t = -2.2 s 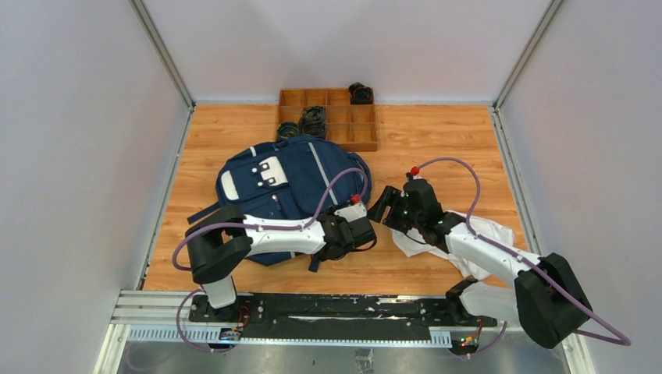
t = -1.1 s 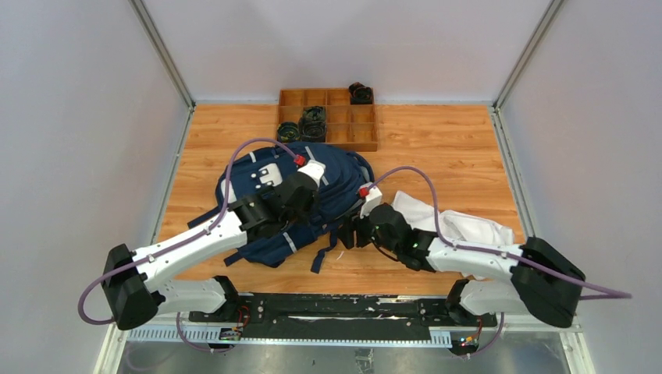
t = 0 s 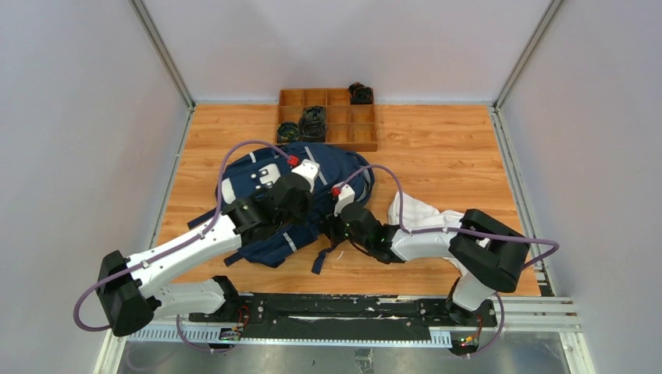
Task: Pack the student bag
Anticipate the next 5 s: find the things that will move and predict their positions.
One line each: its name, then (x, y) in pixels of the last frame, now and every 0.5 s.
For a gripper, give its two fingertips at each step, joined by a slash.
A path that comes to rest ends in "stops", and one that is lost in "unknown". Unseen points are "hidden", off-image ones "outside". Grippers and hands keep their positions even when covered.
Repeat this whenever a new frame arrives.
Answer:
navy blue backpack: (290, 201) (290, 203) (290, 204) (291, 208) (291, 216) (292, 220) (293, 221) (297, 215) (307, 208) stops
wooden compartment tray with coiled cables: (327, 120) (327, 120) (327, 120) (327, 120) (327, 120) (327, 120) (327, 120) (327, 120) (342, 120) (352, 120) (352, 120)
robot's left gripper: (306, 207)/(306, 207) (307, 216)/(307, 216) (307, 219)/(307, 219) (309, 221)/(309, 221) (310, 229)/(310, 229) (287, 215)/(308, 231) (280, 205)/(306, 213) (280, 230)/(305, 234) (276, 217)/(300, 225) (302, 187)/(326, 200) (331, 248)/(350, 270)
robot's right gripper: (322, 226)/(322, 226) (335, 227)/(335, 227) (348, 210)/(348, 210) (357, 193)/(357, 193) (382, 185)/(382, 185) (400, 198)/(401, 198) (355, 163)/(374, 163) (362, 190)/(362, 190) (367, 232)/(367, 232) (361, 241)/(377, 235) (386, 227)/(406, 223)

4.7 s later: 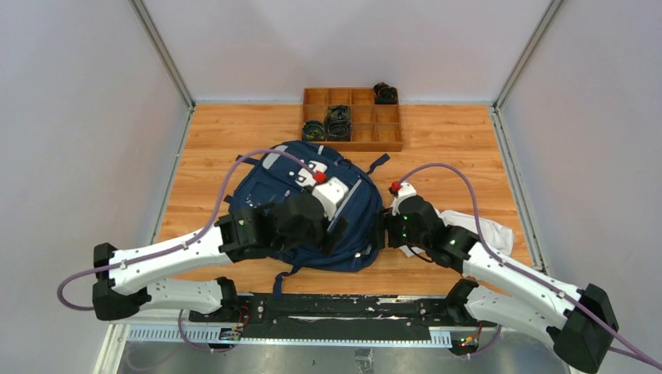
robot's left gripper: (320, 214)/(342, 233) (331, 250)/(351, 273) (314, 260)/(333, 278) (317, 257)/(330, 267) (327, 263)/(327, 263) (329, 265)/(329, 265) (331, 266)/(331, 266) (329, 263)/(329, 263) (322, 265)/(322, 265) (328, 244)/(340, 254) (352, 248)/(364, 261)
robot's right gripper: (368, 234)/(387, 229) (386, 230)/(406, 227) (371, 253)/(384, 254) (359, 254)/(371, 256) (350, 255)/(359, 260) (350, 258)/(357, 263) (351, 260)/(353, 261) (366, 257)/(366, 257) (384, 237)/(384, 237) (384, 227)/(384, 227) (388, 230)/(399, 231)

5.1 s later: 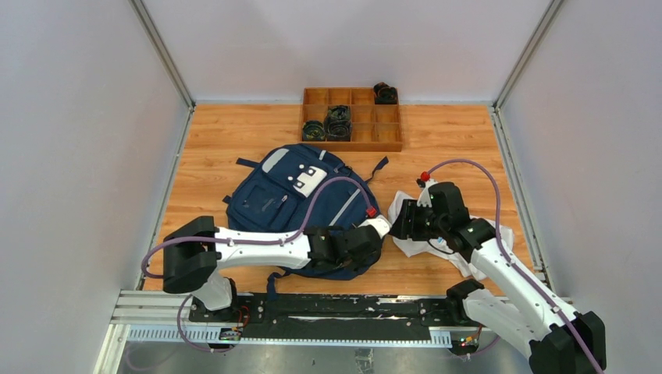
robot's left gripper: (352, 249)/(361, 258) (354, 248)/(354, 248) (346, 239)/(346, 239) (345, 248)/(351, 252) (345, 249)/(352, 255) (349, 253)/(361, 263) (346, 251)/(357, 260) (351, 255)/(355, 259) (352, 252)/(352, 252) (342, 252)/(342, 252) (333, 257)/(333, 257)
robot's right gripper: (389, 231)/(401, 231) (384, 235)/(394, 233) (362, 253)/(375, 242) (362, 255)/(374, 246) (365, 260)/(373, 254) (365, 264)/(371, 260) (367, 262)/(368, 261) (369, 260)/(369, 260) (371, 257)/(371, 257) (363, 254)/(363, 254) (369, 246)/(369, 246)

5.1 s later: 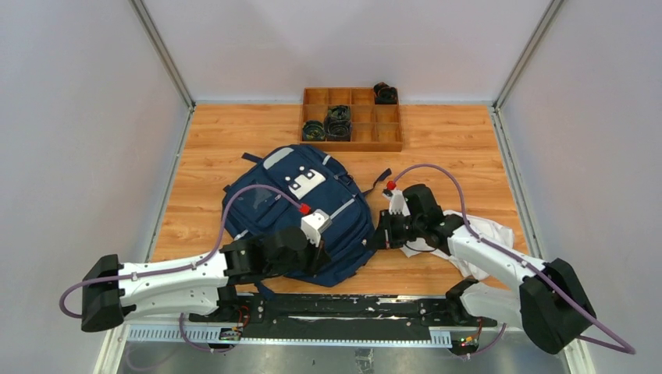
navy blue backpack: (297, 216) (292, 218) (291, 219) (290, 219) (290, 219) (282, 220) stops
robot's left gripper: (331, 258)/(331, 258) (307, 261)/(308, 262) (328, 236)/(347, 251) (338, 243)/(349, 252) (339, 241)/(339, 241) (316, 245)/(316, 245) stops
robot's right gripper: (369, 246)/(369, 246) (374, 240)/(374, 240) (376, 237)/(380, 237) (379, 243)/(384, 243) (378, 243)/(382, 242) (348, 239)/(354, 232) (329, 255)/(334, 247) (326, 260)/(328, 252) (327, 261)/(328, 260) (325, 269)/(326, 267) (323, 264)/(324, 262)

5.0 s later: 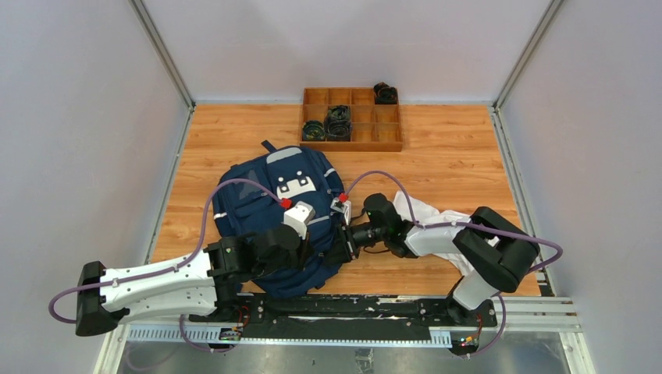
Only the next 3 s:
navy blue backpack: (279, 220) (279, 220) (277, 221) (275, 221) (272, 221) (267, 224) (267, 225)
robot's left gripper: (314, 248)/(314, 248) (313, 247)/(313, 247) (303, 248)/(303, 248) (301, 251)/(301, 251) (284, 251)/(284, 251) (270, 229)/(297, 239) (275, 179)/(308, 181)
robot's right gripper: (323, 264)/(324, 262) (324, 261)/(324, 261) (327, 256)/(327, 256) (339, 245)/(339, 245) (339, 216)/(339, 216) (340, 206)/(360, 198) (415, 172)/(449, 174)

